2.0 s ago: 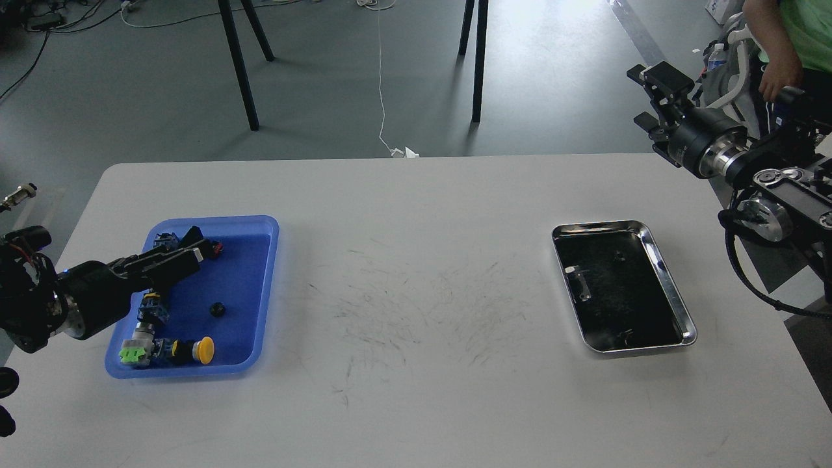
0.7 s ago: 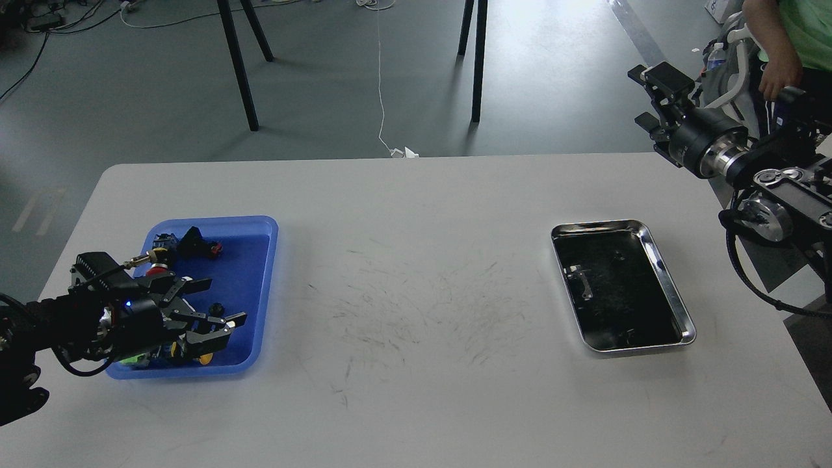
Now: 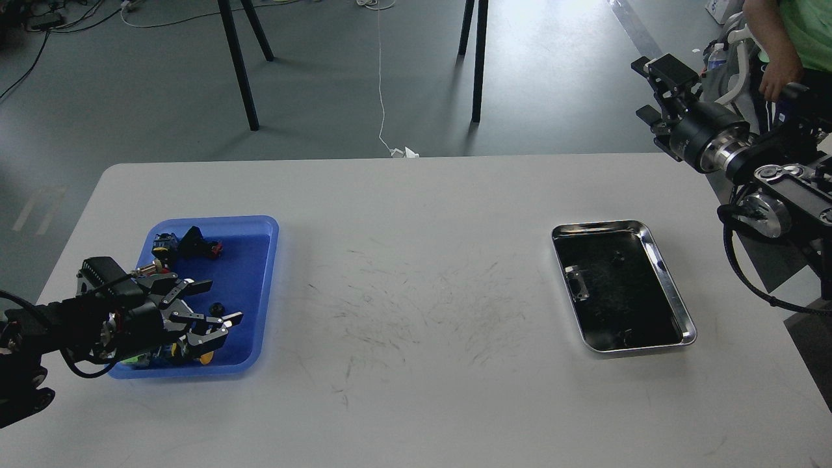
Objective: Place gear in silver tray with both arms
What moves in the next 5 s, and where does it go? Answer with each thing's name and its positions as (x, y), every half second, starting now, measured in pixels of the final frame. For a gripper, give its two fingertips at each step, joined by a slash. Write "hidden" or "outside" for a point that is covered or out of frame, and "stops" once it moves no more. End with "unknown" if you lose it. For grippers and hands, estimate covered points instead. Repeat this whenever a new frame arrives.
small black gear: (217, 309) (217, 309) (217, 309) (217, 309) (217, 309) (219, 310) (231, 297) (271, 245) (389, 267) (470, 317) (480, 325)
robot's left gripper: (241, 315)/(213, 287) (237, 317)/(211, 290) (235, 319)/(212, 294) (236, 321)/(219, 302) (228, 315)/(216, 302) (225, 311)/(220, 305) (225, 299)/(221, 295) (271, 241)/(267, 235) (400, 270)/(397, 263) (482, 326)/(481, 317) (490, 345)/(488, 335)
robot's right gripper: (638, 65)/(641, 109) (652, 47)/(643, 95) (652, 32)/(633, 82) (650, 34)/(631, 85) (648, 35)/(629, 85) (648, 36)/(629, 86) (647, 37)/(629, 87) (646, 34)/(628, 84) (654, 26)/(636, 77) (668, 19)/(646, 70) (636, 30)/(614, 80)

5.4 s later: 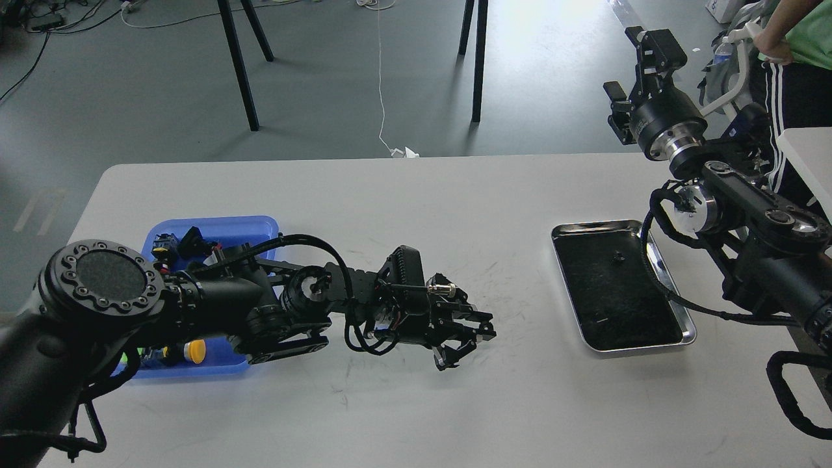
robot's left gripper: (493, 335)/(490, 323) (489, 341)/(484, 316) (437, 278)/(419, 235) (286, 159)/(246, 137) (171, 125)/(136, 143) (112, 132)/(98, 171) (112, 133)/(99, 173) (120, 133)/(109, 173) (118, 132)/(106, 173) (111, 131)/(102, 173) (108, 130)/(99, 172)
robot's right gripper: (632, 30)/(611, 81) (629, 32)/(608, 82) (617, 33)/(599, 84) (591, 27)/(583, 78) (520, 74)/(543, 112) (447, 158)/(487, 166) (435, 270)/(467, 240) (476, 319)/(494, 276) (472, 358)/(481, 312) (492, 368)/(496, 325) (485, 357)/(489, 318)

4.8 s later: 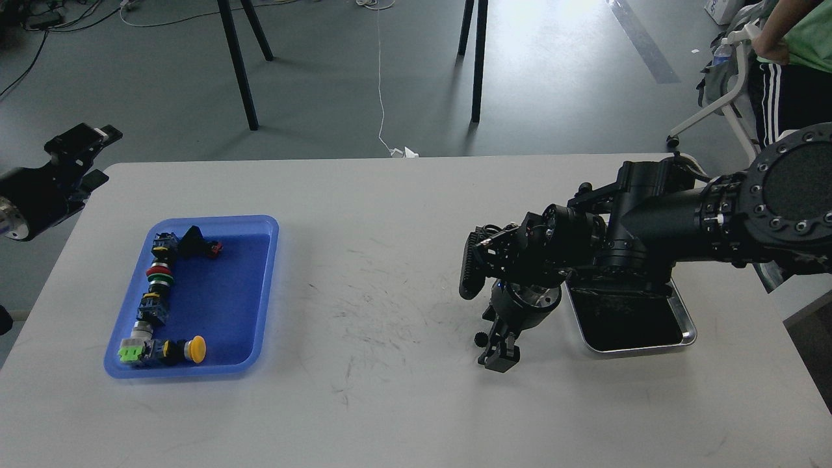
small black gear: (481, 339) (481, 339) (482, 338) (491, 310) (528, 280) (603, 282) (633, 303) (632, 307) (625, 313) stops
robot's left gripper: (110, 130)/(101, 172) (106, 129)/(97, 171) (104, 132)/(95, 174) (104, 132)/(95, 175) (110, 134)/(101, 176) (115, 140)/(106, 182) (117, 149)/(107, 190) (116, 151)/(106, 192) (116, 149)/(107, 191) (109, 116)/(121, 165) (155, 121)/(171, 171)
robot's right gripper: (488, 363)/(492, 322) (484, 353)/(487, 325) (485, 346)/(487, 333) (485, 337)/(485, 333) (530, 274)/(531, 270) (607, 288)/(609, 284) (631, 308)/(633, 304) (628, 317)/(638, 290) (611, 301)/(627, 264) (525, 184)/(559, 160) (557, 9)/(575, 44)

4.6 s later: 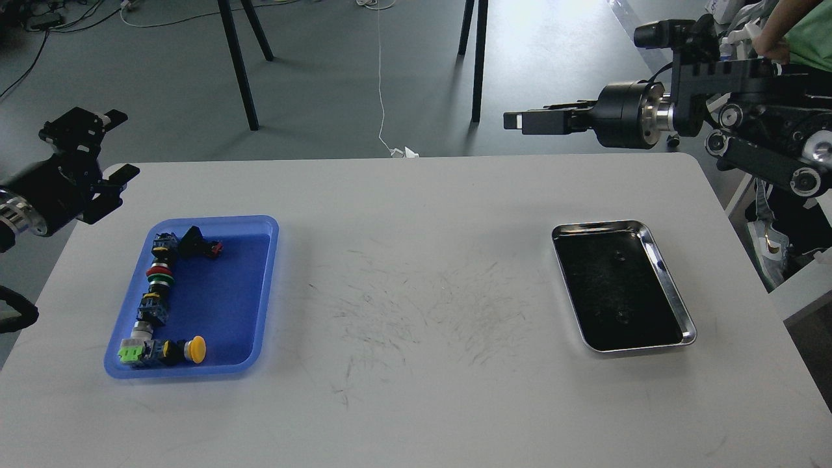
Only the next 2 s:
robot's left gripper: (117, 115)/(131, 166) (153, 116)/(170, 167) (145, 57)/(182, 110) (162, 49)/(202, 102) (172, 76)/(210, 126)
robot's right gripper: (509, 122)/(545, 116) (543, 20)/(560, 55) (529, 15)/(528, 66) (544, 48)/(519, 101) (528, 77)/(503, 129)

